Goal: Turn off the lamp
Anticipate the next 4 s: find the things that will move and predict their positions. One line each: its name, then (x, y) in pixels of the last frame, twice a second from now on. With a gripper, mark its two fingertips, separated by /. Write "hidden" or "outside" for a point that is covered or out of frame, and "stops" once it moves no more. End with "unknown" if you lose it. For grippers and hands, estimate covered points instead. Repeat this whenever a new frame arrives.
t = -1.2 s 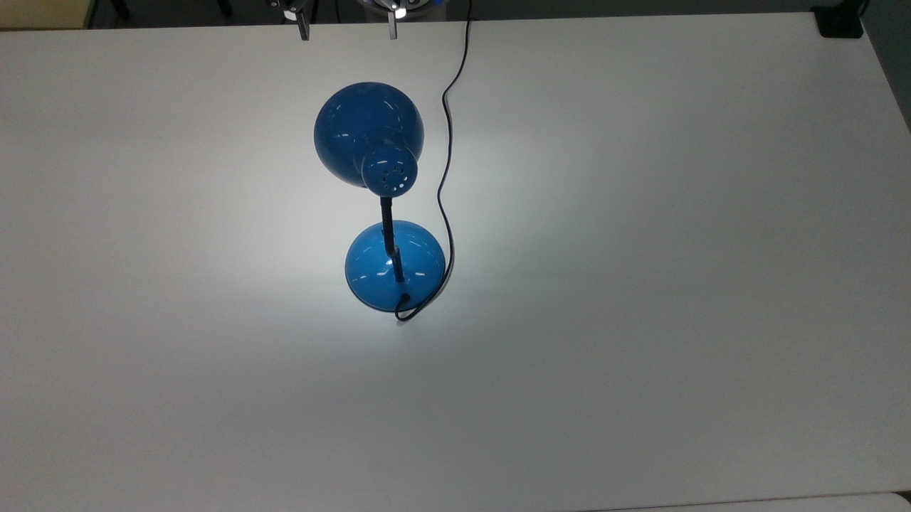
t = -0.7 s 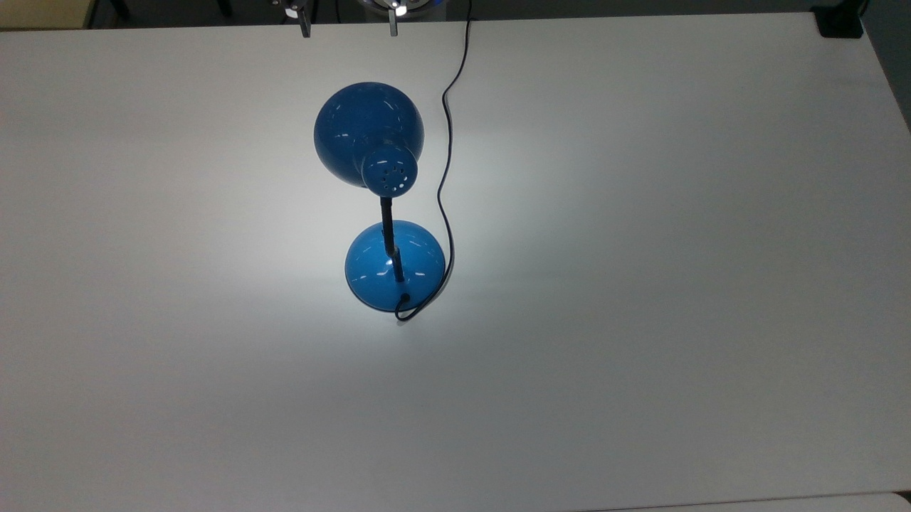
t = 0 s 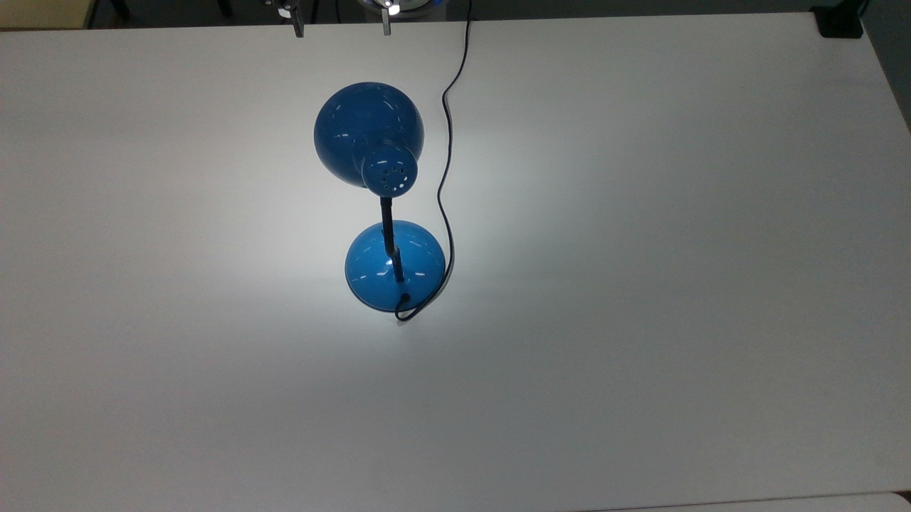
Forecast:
robot gripper: (299, 37)/(387, 34) (289, 53)/(364, 36) (308, 110)/(365, 92) (344, 181)/(381, 168) (369, 214)/(389, 208) (384, 232)/(392, 231) (385, 234)/(393, 233) (383, 219)/(391, 217) (356, 117)/(386, 114)

